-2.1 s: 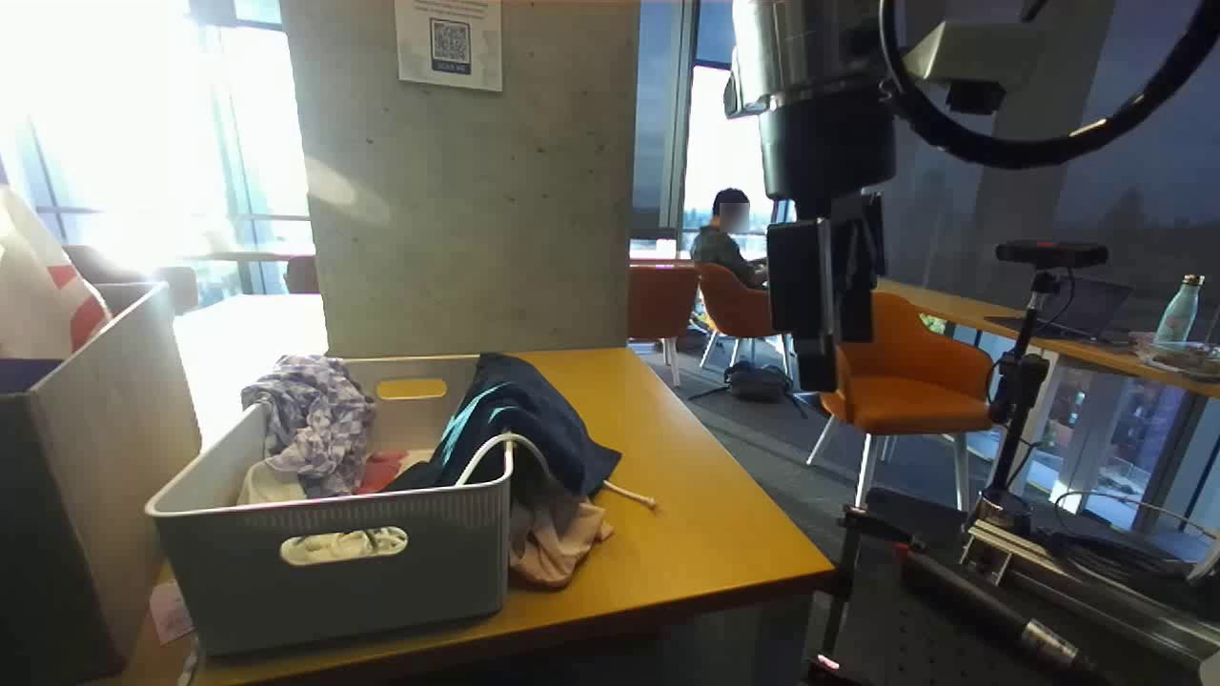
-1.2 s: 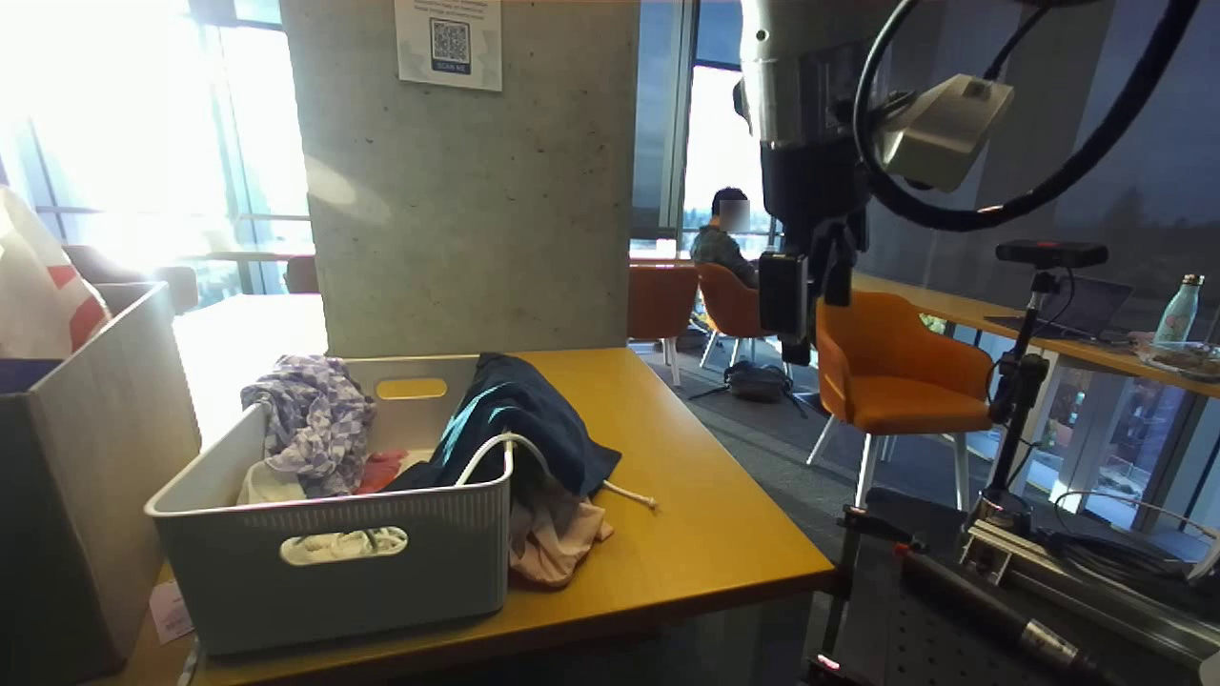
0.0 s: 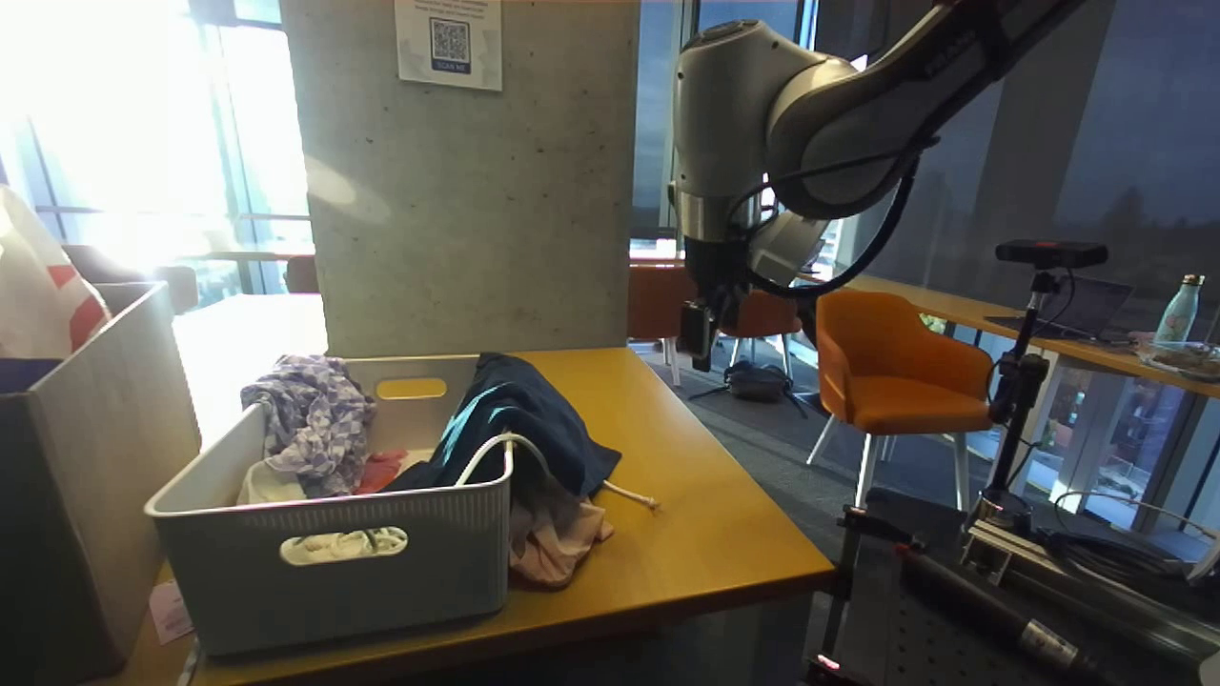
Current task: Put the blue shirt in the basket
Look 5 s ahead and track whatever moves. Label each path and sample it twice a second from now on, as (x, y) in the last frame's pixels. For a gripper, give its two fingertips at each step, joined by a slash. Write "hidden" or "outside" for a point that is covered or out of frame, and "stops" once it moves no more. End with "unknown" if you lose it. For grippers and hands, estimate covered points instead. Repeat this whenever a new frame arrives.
gripper: (729, 328)/(702, 367) (718, 324)/(698, 365) (656, 355)/(653, 401) (547, 388)/(558, 442) (529, 381)/(544, 432) (536, 396)/(545, 421) (533, 410)/(533, 411) (523, 409)/(527, 422) (513, 386)/(528, 430) (515, 386)/(529, 429) (519, 404)/(523, 417)

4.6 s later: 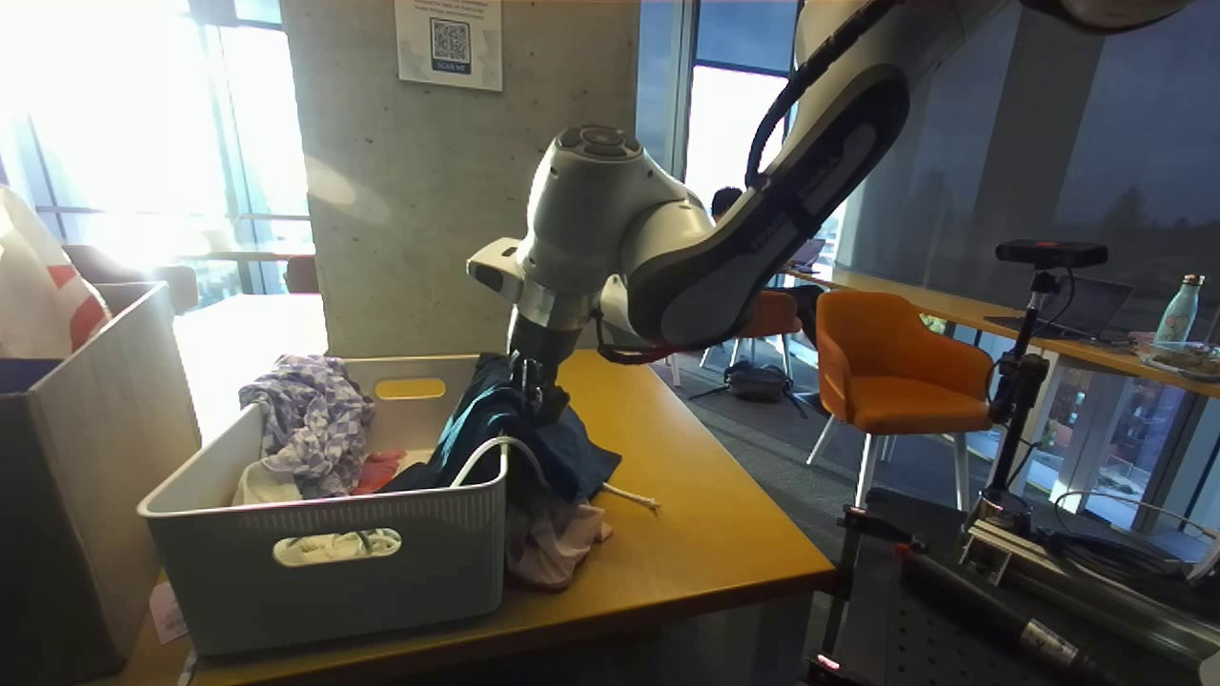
dark blue shirt: (507, 436) (507, 432) (493, 392) (471, 348) (421, 312) (357, 254) (391, 257) (424, 261) (432, 251) (378, 215) (347, 221)
gripper: (515, 390)/(527, 427) (521, 405)/(523, 412) (500, 287)/(500, 291) (446, 182)/(446, 186) (338, 40)/(337, 45) outside outside outside outside outside outside

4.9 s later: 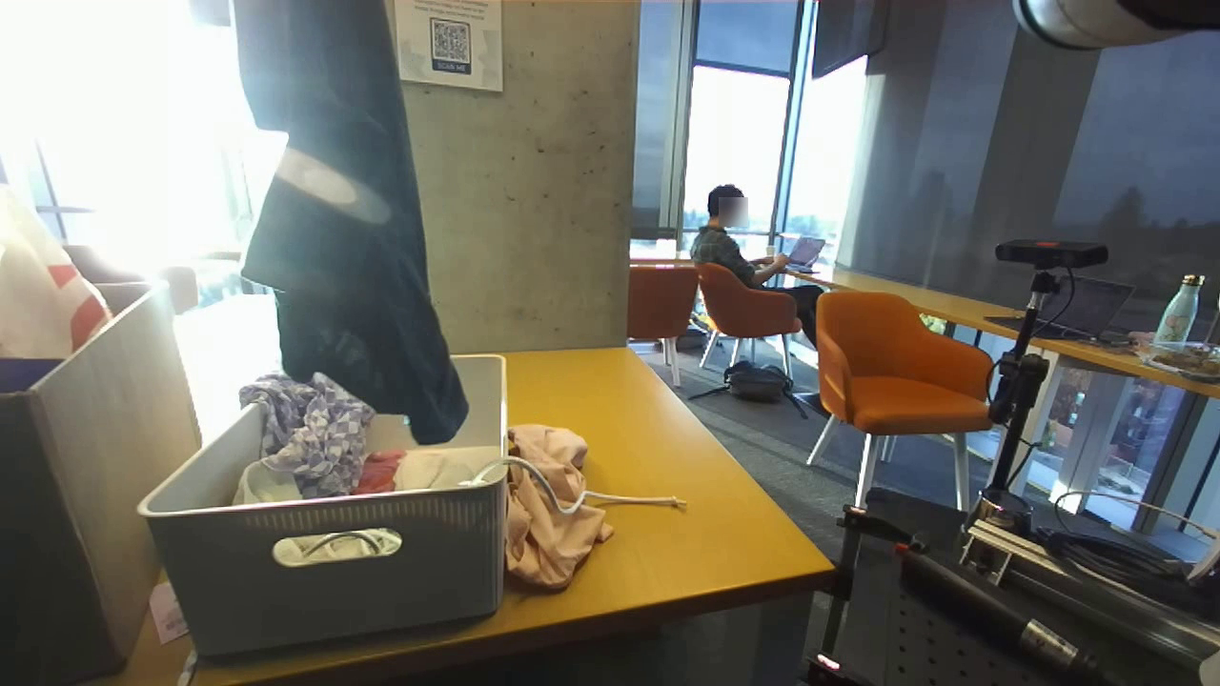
dark blue shirt: (347, 213) (346, 271) (348, 333) (357, 404) (361, 449) stops
gripper: outside outside (358, 71)/(354, 74) (387, 282)/(385, 285) (432, 393)/(430, 401) (401, 337)/(386, 373) (432, 226)/(398, 269) (477, 243)/(437, 284) (480, 270)/(440, 314) (464, 263)/(422, 311) (425, 251)/(383, 317)

